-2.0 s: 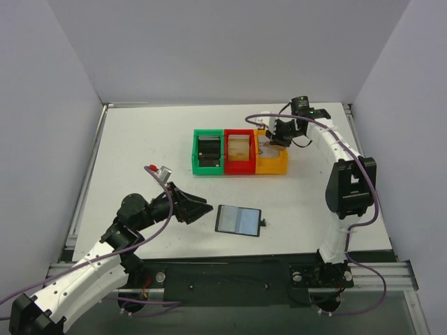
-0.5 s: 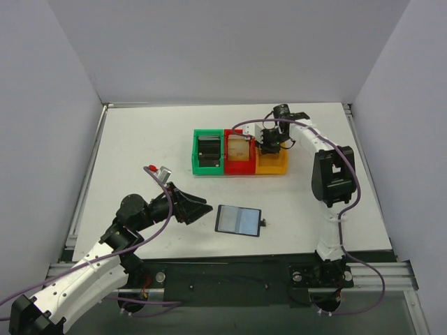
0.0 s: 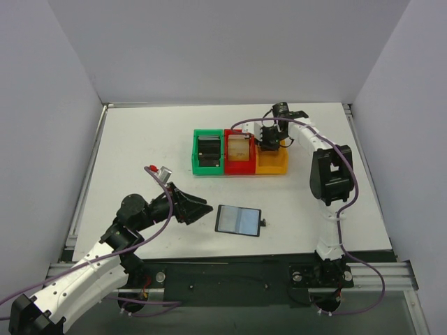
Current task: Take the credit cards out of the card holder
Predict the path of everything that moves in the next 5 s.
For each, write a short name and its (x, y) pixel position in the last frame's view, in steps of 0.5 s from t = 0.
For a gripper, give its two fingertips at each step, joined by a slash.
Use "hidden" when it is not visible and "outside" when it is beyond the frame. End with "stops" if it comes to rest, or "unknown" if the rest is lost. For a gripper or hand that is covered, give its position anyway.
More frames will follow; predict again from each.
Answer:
robot's left gripper: (206, 201)/(212, 206) (206, 201)/(213, 207) (207, 202)/(213, 207) (207, 202)/(213, 207) (207, 202)/(213, 208) (202, 201)/(212, 206) (189, 203)/(204, 203) (182, 214)/(200, 210) (184, 212)/(199, 208) (184, 218)/(198, 213) (196, 218)/(208, 214)
robot's right gripper: (262, 151)/(262, 150) (262, 149)/(262, 146) (263, 147)/(264, 144) (264, 146)/(265, 142) (266, 138)/(267, 134) (236, 133)/(258, 113) (231, 179)/(255, 173) (232, 213)/(250, 206) (221, 220)/(236, 214) (224, 222)/(233, 219) (230, 223)/(233, 222)

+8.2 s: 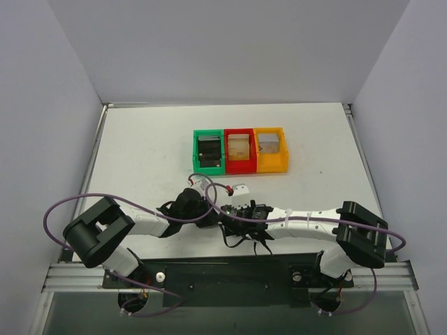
black card holder with clear sleeves: hidden hidden hidden hidden (244, 222) (249, 224) (253, 225) (255, 224) stops
robot's left gripper: (223, 220)/(223, 220) (223, 215)/(231, 214) (221, 219)/(227, 217) (224, 217)/(224, 217) (224, 217)/(224, 217) (225, 217)/(225, 217) (215, 218)/(225, 216) (221, 221)/(231, 216) (218, 222)/(228, 218) (226, 221)/(235, 220) (230, 223)/(233, 223)
robot's right gripper: (230, 225)/(247, 222) (235, 224)/(251, 221) (233, 224)/(250, 222) (233, 224)/(245, 222) (238, 223)/(243, 223) (245, 227)/(249, 226) (248, 226)/(250, 226) (251, 225)/(253, 225) (250, 226)/(264, 225) (247, 215)/(263, 213) (251, 206)/(265, 206)

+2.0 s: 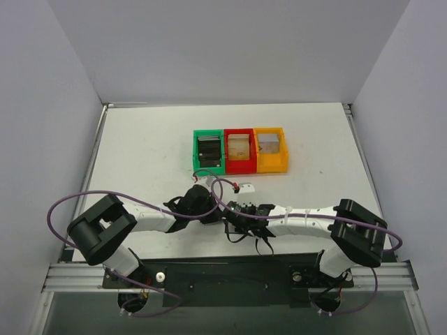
black card holder with clear sleeves: (244, 222) (249, 224) (253, 225) stops
robot's left gripper: (224, 217)/(224, 217) (225, 216)/(225, 216) (215, 218)/(225, 216) (221, 221)/(231, 216) (218, 222)/(228, 218) (227, 221)/(236, 220) (230, 224)/(233, 223) (232, 221)/(232, 221) (231, 221)/(231, 221) (231, 217)/(231, 217) (250, 227)/(250, 227)
robot's right gripper: (239, 223)/(243, 223) (246, 227)/(249, 226) (248, 225)/(250, 225) (251, 225)/(254, 225) (250, 226)/(265, 225) (246, 214)/(262, 212) (251, 206)/(264, 206) (247, 207)/(254, 207) (248, 209)/(255, 208) (256, 207)/(269, 206) (254, 206)/(267, 206)

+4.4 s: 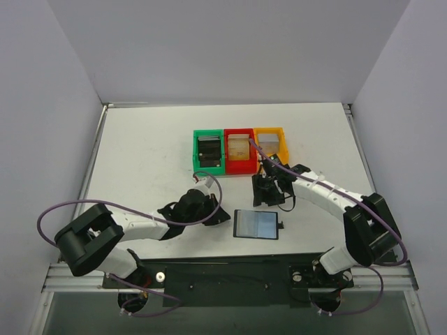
black card holder with clear sleeves: (256, 224) (255, 223) (254, 222) (253, 221) (252, 220) (251, 219) (250, 218) (249, 217) (247, 216) stops
robot's left gripper: (230, 217)/(230, 217) (249, 226)/(249, 226) (245, 235)/(245, 235) (236, 228)/(236, 228) (225, 223)/(225, 223) (232, 221)/(233, 221) (233, 228)/(233, 228) (229, 228)/(229, 228) (219, 223)/(222, 222) (225, 230)/(225, 230) (237, 231)/(237, 231)
robot's right gripper: (255, 206)/(268, 205) (255, 205)/(268, 206) (252, 208)/(264, 209) (245, 211)/(257, 212) (244, 212)/(256, 213) (244, 212)/(257, 213) (247, 212)/(261, 214) (253, 216)/(260, 217) (250, 217)/(255, 218) (250, 220)/(262, 222) (248, 216)/(259, 219)

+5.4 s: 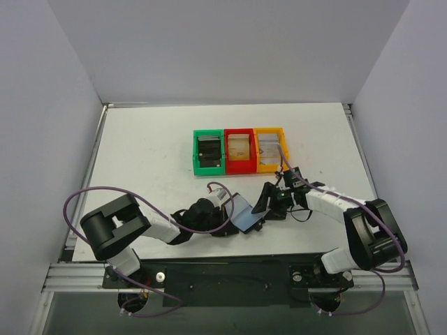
black card holder with clear sleeves: (244, 214) (245, 215) (245, 216) (245, 218) (245, 219) (245, 220) (245, 222) (245, 223) (245, 224) stops
robot's left gripper: (237, 230)/(237, 230) (236, 231)/(236, 231) (219, 218)/(219, 218) (206, 223)/(206, 223) (204, 223)/(204, 223) (201, 226)/(210, 226) (207, 227)/(216, 226) (204, 228)/(211, 228) (191, 227)/(195, 225) (187, 231)/(191, 229) (187, 231)/(191, 229)
robot's right gripper: (253, 212)/(264, 218) (261, 211)/(273, 217) (256, 195)/(268, 198) (245, 197)/(254, 196) (231, 210)/(237, 207) (230, 203)/(244, 196) (225, 223)/(241, 215) (226, 224)/(242, 218) (220, 226)/(234, 220) (222, 228)/(233, 223) (226, 228)/(228, 227)

